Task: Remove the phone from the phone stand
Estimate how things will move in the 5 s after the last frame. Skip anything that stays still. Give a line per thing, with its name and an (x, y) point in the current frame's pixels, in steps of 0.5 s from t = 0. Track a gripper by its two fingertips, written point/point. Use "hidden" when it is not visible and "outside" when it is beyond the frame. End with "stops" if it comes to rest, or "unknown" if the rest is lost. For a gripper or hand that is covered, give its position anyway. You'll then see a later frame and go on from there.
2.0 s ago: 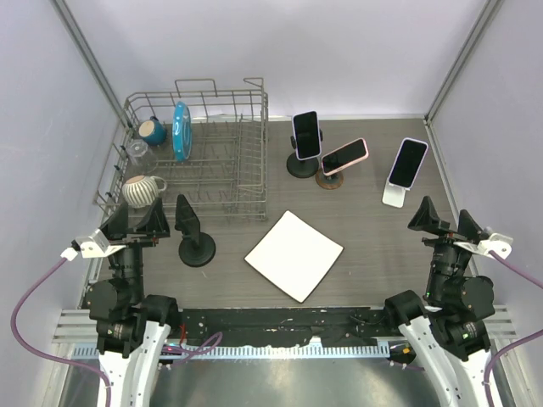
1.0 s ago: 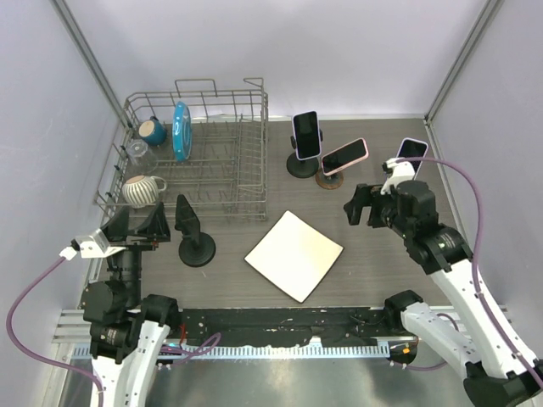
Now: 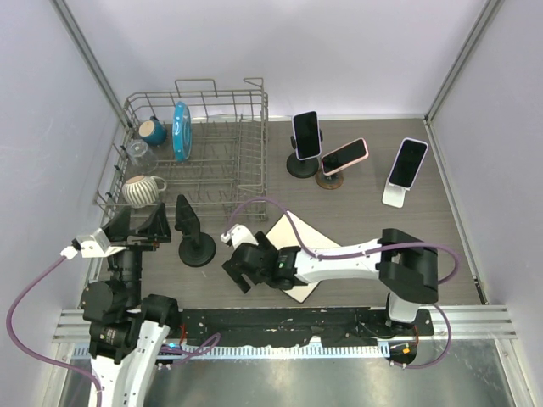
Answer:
white square plate: (294, 256) (296, 255) (338, 245) (341, 244) (341, 244) (343, 244) (343, 244) (347, 244) (377, 239) (389, 240) (390, 241)
robot's right gripper: (242, 276)/(264, 256) (256, 266)/(281, 251) (297, 252)/(325, 246) (288, 225)/(317, 222) (291, 218)/(319, 216) (323, 216)/(350, 221) (284, 227)/(310, 224) (266, 249)/(291, 244) (307, 231)/(333, 237) (341, 223)/(365, 236) (339, 220)/(363, 232)

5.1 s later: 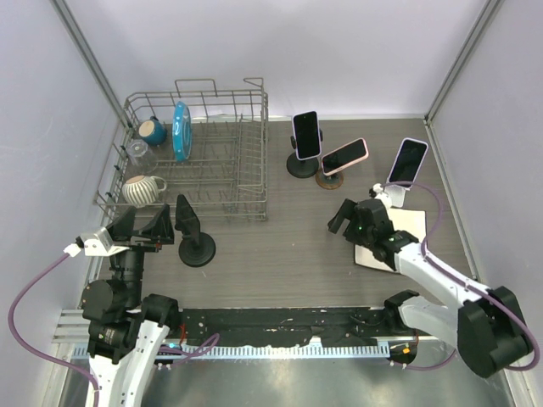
white square plate: (390, 241) (394, 241) (419, 241) (434, 242) stops
black round-base phone stand: (194, 239) (194, 239) (194, 239) (194, 239) (194, 239) (194, 239) (195, 239) (207, 240) (239, 239) (279, 229) (294, 222)
black phone: (188, 218) (188, 218) (188, 218) (188, 218) (188, 218) (188, 218) (189, 218) (202, 219) (239, 219) (287, 210) (305, 203)
robot's left gripper: (133, 206)/(165, 203) (134, 206)/(165, 203) (134, 206)/(165, 203) (134, 206)/(165, 203) (123, 209)/(156, 204) (156, 210)/(188, 203) (172, 214)/(188, 210) (188, 214)/(192, 214) (237, 219)/(240, 220) (286, 203)/(289, 204) (295, 190)/(315, 194)
robot's right gripper: (331, 224)/(354, 235) (329, 228)/(353, 240) (357, 223)/(378, 242) (373, 229)/(393, 249) (361, 208)/(383, 222) (352, 216)/(374, 225) (351, 217)/(374, 225) (350, 218)/(372, 227) (345, 219)/(367, 226) stops

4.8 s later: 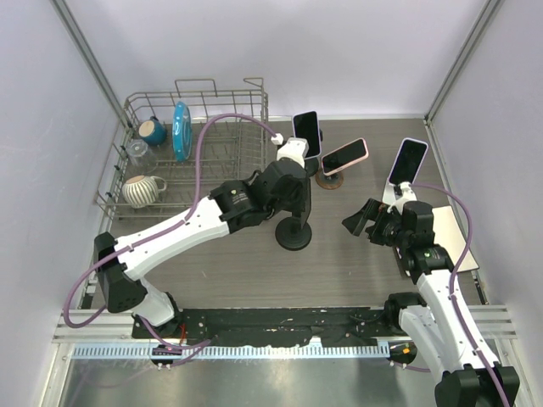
black round-base phone stand: (294, 222) (294, 222) (294, 222) (294, 222) (294, 222) (294, 222) (293, 224) (292, 226) (289, 228) (290, 233) (292, 237)
black phone: (305, 203) (305, 203) (305, 203) (305, 203) hidden hidden hidden (304, 206) (302, 207) (303, 211) (304, 215)
robot's left gripper: (300, 193)/(307, 195) (281, 177)/(312, 183) (219, 163)/(250, 163) (209, 168)/(241, 169) (207, 168)/(239, 168) (207, 167)/(239, 168) (207, 167)/(239, 169) (226, 169)/(255, 179) (249, 198)/(274, 218) (270, 207)/(291, 227) (288, 213)/(301, 228)
robot's right gripper: (345, 222)/(366, 228) (342, 215)/(365, 220) (314, 202)/(343, 199) (289, 185)/(324, 180) (289, 189)/(324, 185) (293, 191)/(320, 189) (303, 191)/(308, 191) (302, 196)/(307, 195) (294, 199)/(299, 197) (295, 205)/(299, 202) (297, 207)/(301, 204)

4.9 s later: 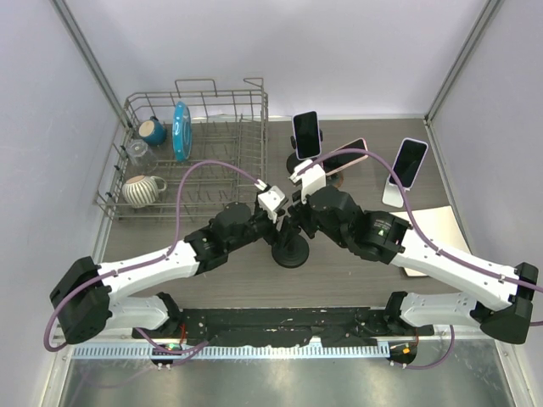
black round-base phone stand: (292, 237) (292, 237) (292, 237) (292, 237) (292, 237) (292, 237) (292, 237) (293, 239) (294, 229) (300, 224) (301, 224)
black phone: (304, 215) (304, 215) (304, 215) (304, 215) (304, 215) (305, 215) (308, 215) (314, 212) hidden (356, 209) (357, 208)
robot's left gripper: (285, 212)/(300, 228) (296, 221)/(301, 227) (295, 222)/(300, 228) (295, 222)/(300, 228) (293, 221)/(299, 226) (290, 220)/(297, 225) (293, 221)/(299, 225) (294, 222)/(300, 226) (283, 213)/(284, 213) (300, 208)/(301, 208) (280, 197)/(305, 213)
robot's right gripper: (297, 207)/(301, 204) (295, 214)/(318, 200) (300, 213)/(324, 201) (292, 210)/(308, 201) (297, 208)/(300, 206) (298, 211)/(301, 208) (305, 209)/(309, 208) (312, 206)/(316, 206) (342, 208)/(347, 208) (353, 198)/(358, 197) (355, 198)/(360, 198)

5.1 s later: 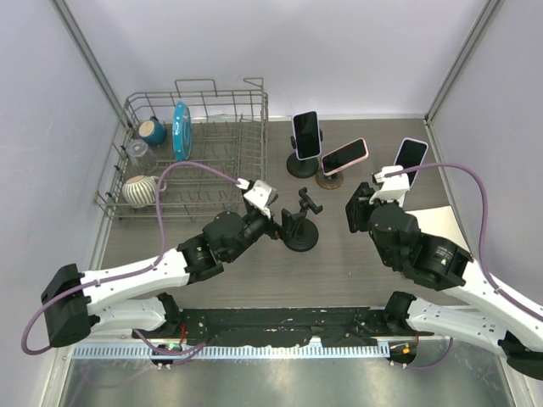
black phone: (357, 208) (352, 202) (349, 198) (346, 199) (333, 206) (299, 197) (259, 224) (238, 253) (233, 261) stops
robot's left gripper: (279, 196)/(304, 213) (311, 200)/(336, 231) (330, 198)/(356, 228) (336, 201)/(351, 214) (338, 212)/(340, 214) (306, 207)/(309, 209) (250, 227)/(252, 227) (232, 267)/(234, 267) (228, 269)/(233, 266) (208, 272)/(229, 261) (189, 229)/(215, 222)
robot's right gripper: (356, 197)/(360, 197) (352, 191)/(356, 191) (348, 190)/(352, 190) (348, 188)/(352, 188) (345, 184)/(363, 190) (364, 179)/(385, 185) (369, 181)/(392, 188) (361, 185)/(386, 190) (355, 189)/(381, 194) (341, 194)/(368, 196) (302, 227)/(328, 215)

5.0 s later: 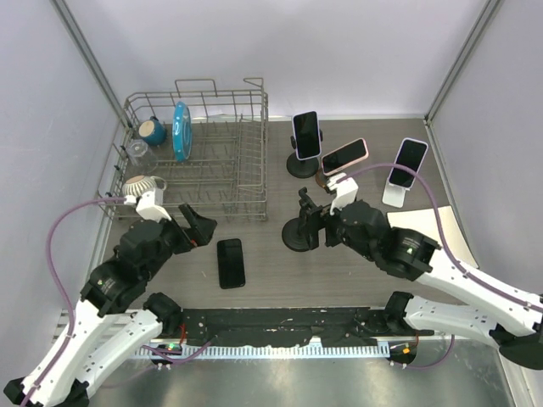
black round-base phone stand: (301, 224) (301, 224) (298, 209) (292, 180) stops
phone in lavender case: (306, 135) (306, 135) (306, 135) (306, 135) (306, 135) (306, 135) (306, 135) (307, 132) (307, 133) (308, 128) (309, 122)
robot's left gripper: (188, 228)/(215, 221) (180, 214)/(212, 215) (165, 212)/(198, 212) (164, 212)/(198, 211) (165, 212)/(198, 211) stops
robot's right gripper: (302, 227)/(328, 216) (300, 216)/(322, 206) (293, 198)/(305, 193) (286, 165)/(298, 163) (277, 159)/(301, 155) (294, 128)/(324, 124) (291, 127)/(319, 120) (290, 124)/(319, 117) (295, 127)/(323, 121) (295, 125)/(319, 120) (294, 113)/(318, 106)

